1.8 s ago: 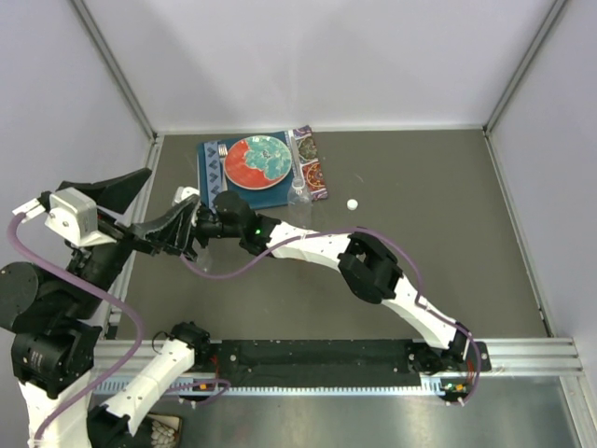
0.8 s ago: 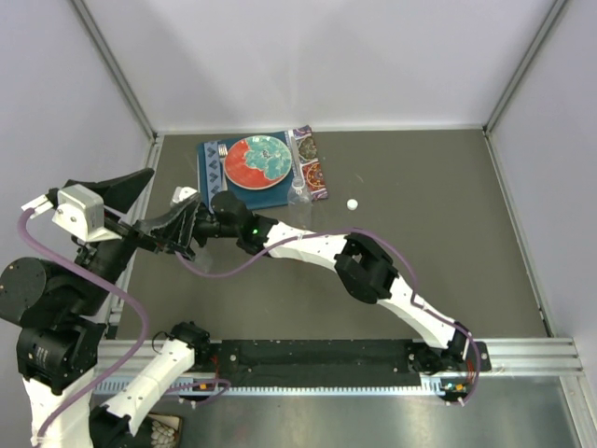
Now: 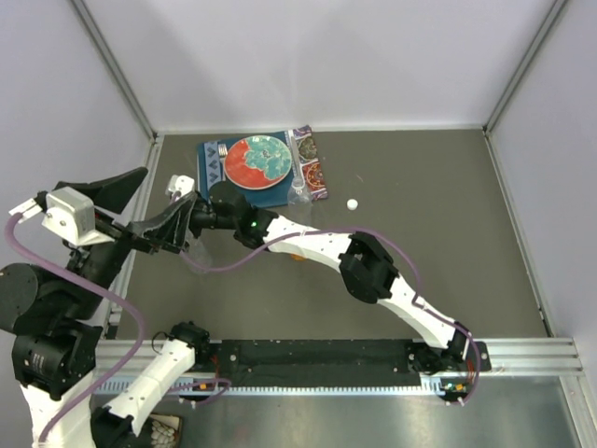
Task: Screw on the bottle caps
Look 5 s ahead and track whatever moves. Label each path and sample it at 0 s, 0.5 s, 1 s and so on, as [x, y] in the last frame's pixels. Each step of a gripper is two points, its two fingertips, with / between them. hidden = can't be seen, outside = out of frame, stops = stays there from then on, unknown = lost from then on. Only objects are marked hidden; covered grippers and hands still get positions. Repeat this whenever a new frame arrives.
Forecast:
orange bottle cap: hidden [345, 248] [345, 248] [345, 248] [345, 248] [345, 248] [345, 248] [345, 248] [345, 248] [344, 240] [326, 194]
robot's left gripper: [148, 165]/[194, 187] [102, 147]/[158, 170] [278, 178]/[300, 209] [333, 219]/[343, 244] [345, 231]/[351, 243] [343, 230]/[347, 239] [340, 235]/[344, 245] [339, 234]/[343, 245] [340, 237]/[343, 245] [342, 243]/[342, 243] [329, 150]/[329, 150]
robot's right gripper: [159, 242]/[169, 211] [162, 199]/[174, 157] [353, 159]/[377, 136] [420, 161]/[442, 163] [461, 156]/[487, 165] [431, 157]/[455, 165] [421, 157]/[444, 165] [416, 157]/[438, 164] [415, 156]/[437, 163] [412, 155]/[432, 161] [389, 140]/[413, 128]

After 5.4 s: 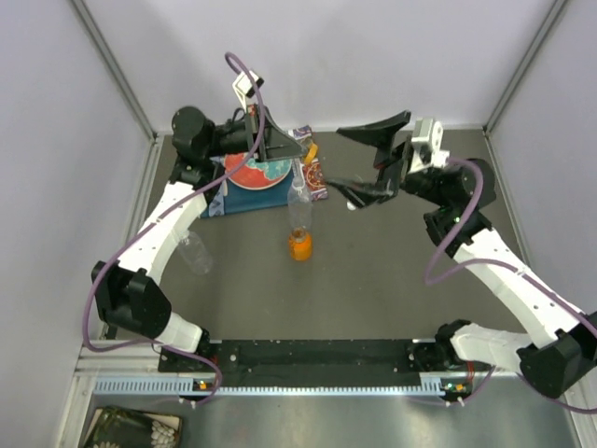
orange bottle cap: [311, 153] [304, 150] [302, 150] [300, 152] [302, 156] [333, 163] [360, 170] [358, 174] [364, 175] [376, 175] [387, 226]
orange juice bottle: [299, 245] [299, 245] [299, 245] [299, 245] [299, 245] [299, 245] [300, 245] [305, 245] [312, 240] [347, 250] [375, 255]
robot's left gripper: [308, 151]/[308, 151] [303, 148]/[303, 148] [302, 147]/[302, 147] [300, 150]/[300, 150] [302, 157]/[299, 155] [288, 190]/[295, 198] [284, 244]/[292, 258] [296, 238]/[306, 253] [309, 229]/[319, 244] [334, 236]/[341, 253] [354, 244]/[359, 263]
robot's right gripper: [327, 177]/[339, 132] [297, 187]/[315, 138] [288, 167]/[308, 132] [290, 162]/[303, 139] [293, 167]/[302, 149] [340, 178]/[351, 157] [348, 180]/[361, 160] [346, 185]/[358, 166] [352, 185]/[364, 166] [364, 184]/[378, 164] [371, 184]/[387, 164]

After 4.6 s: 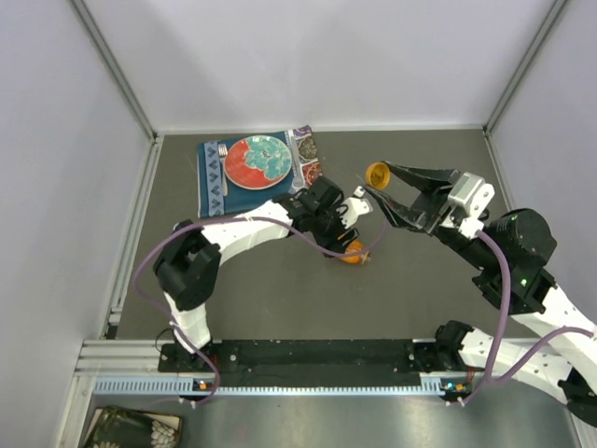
orange bottle cap: [378, 175] [393, 233] [446, 289] [482, 328] [482, 328] [482, 328] hidden hidden hidden [483, 309] [465, 285]
orange juice bottle: [352, 252] [375, 254] [370, 253] [362, 253] [345, 257] [334, 259] [332, 253] [331, 247] stops
robot's left gripper: [335, 238]/[342, 255] [354, 243]/[359, 263] [352, 242]/[357, 261] [344, 240]/[350, 258] [331, 236]/[337, 256] [325, 238]/[331, 259] [316, 240]/[322, 260] [313, 243]/[318, 263] [313, 245]/[319, 266] [317, 242]/[323, 263] [320, 239]/[326, 260]
robot's right gripper: [365, 183]/[379, 164] [371, 185]/[387, 164] [402, 170]/[408, 169] [438, 208]/[471, 226] [441, 232]/[458, 253] [464, 273]/[475, 296] [479, 290]/[485, 313] [488, 313]/[490, 327] [487, 319]/[492, 334] [487, 312]/[491, 324] [472, 288]/[473, 289]

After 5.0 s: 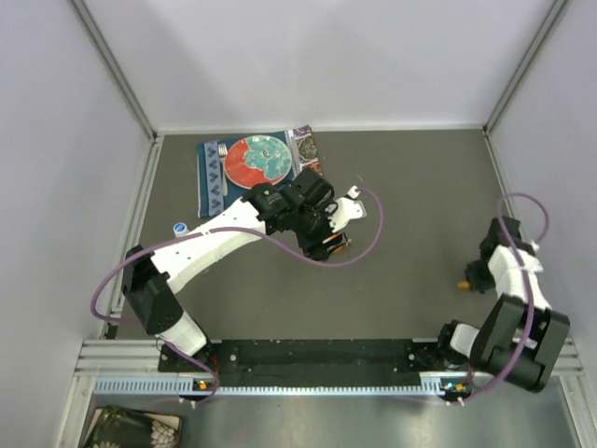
orange bottle cap: [465, 285] [373, 247] [355, 243] [359, 245] [359, 245] [359, 245] [359, 245] [359, 245] [360, 245] [362, 239] [359, 172]
orange juice bottle: [331, 245] [331, 245] [324, 236] [320, 235] [327, 244] [338, 244] [337, 245] [327, 248] [315, 253] [312, 254] [320, 251]
robot's left gripper: [320, 239]/[326, 260] [315, 237]/[323, 257] [308, 232]/[317, 251] [306, 235]/[316, 255] [334, 230]/[343, 248] [355, 232]/[363, 247] [354, 231]/[360, 243] [355, 234]/[358, 240] [358, 240]/[358, 240] [364, 237]/[364, 237] [359, 168]/[359, 168]
robot's right gripper: [471, 286]/[471, 287] [374, 240]/[374, 240] [353, 237]/[357, 238] [363, 242]/[375, 246] [413, 207]/[426, 216] [426, 209]/[440, 218] [424, 213]/[438, 222] [421, 215]/[435, 223] [422, 214]/[436, 223] [418, 208]/[439, 208] [380, 209]/[407, 182]

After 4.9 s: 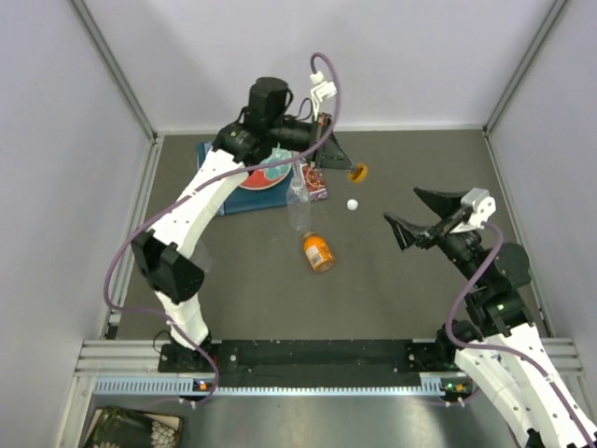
orange bottle cap: [358, 173] [361, 167] [362, 167] [363, 167] [365, 165] [368, 164] [397, 177] [412, 186] [415, 189] stops
orange juice bottle: [318, 252] [326, 248] [330, 246] [331, 245] [326, 248] [326, 248] [327, 247] [326, 248] [325, 250] [328, 252] [338, 259]
clear uncapped bottle: [298, 205] [298, 205] [298, 205] [298, 205] [298, 205] [298, 205] [298, 205] hidden hidden [300, 214] [303, 217]
robot's left gripper: [358, 170]/[358, 170] [362, 161]/[362, 161] [363, 168]/[363, 168] [363, 168]/[363, 168] [365, 165]/[365, 165] [366, 164]/[365, 164] [339, 178]/[344, 170] [303, 243]/[327, 244] [308, 257]/[334, 263] [314, 246]/[340, 253] [322, 256]/[347, 268]
robot's right gripper: [386, 210]/[413, 188] [358, 193]/[382, 160] [358, 180]/[376, 157] [355, 177]/[371, 156] [357, 172]/[369, 157] [359, 169]/[370, 157] [384, 182]/[396, 170] [399, 190]/[411, 178] [405, 193]/[418, 181] stops

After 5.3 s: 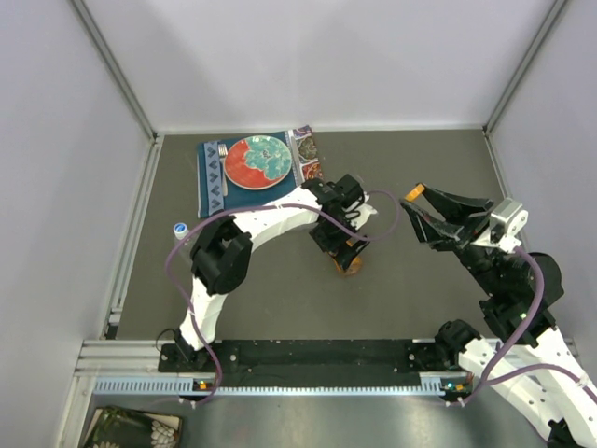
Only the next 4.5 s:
orange bottle cap: [415, 192] [420, 192] [424, 191] [423, 191] [421, 191] [420, 191] [418, 190] [415, 189] [407, 189] [401, 188]
orange juice bottle: [345, 256] [348, 255] [347, 254] [320, 252] [317, 240] [316, 239] [317, 242] [319, 243] [313, 244] [307, 245]
robot's left gripper: [324, 250]/[343, 270] [342, 221]/[360, 243] [369, 256]/[383, 282] [342, 274]/[355, 299] [333, 249]/[345, 277] [302, 216]/[318, 242] [299, 234]/[314, 259] [301, 236]/[317, 259] [305, 242]/[316, 258] [277, 210]/[285, 233]
robot's right gripper: [403, 196]/[415, 184] [406, 196]/[418, 184] [413, 194]/[425, 182] [412, 194]/[425, 182] [410, 194]/[422, 182] [409, 194]/[421, 182] [406, 193]/[418, 181] [404, 193]/[415, 181] [400, 193]/[411, 181] [386, 191]/[396, 177]

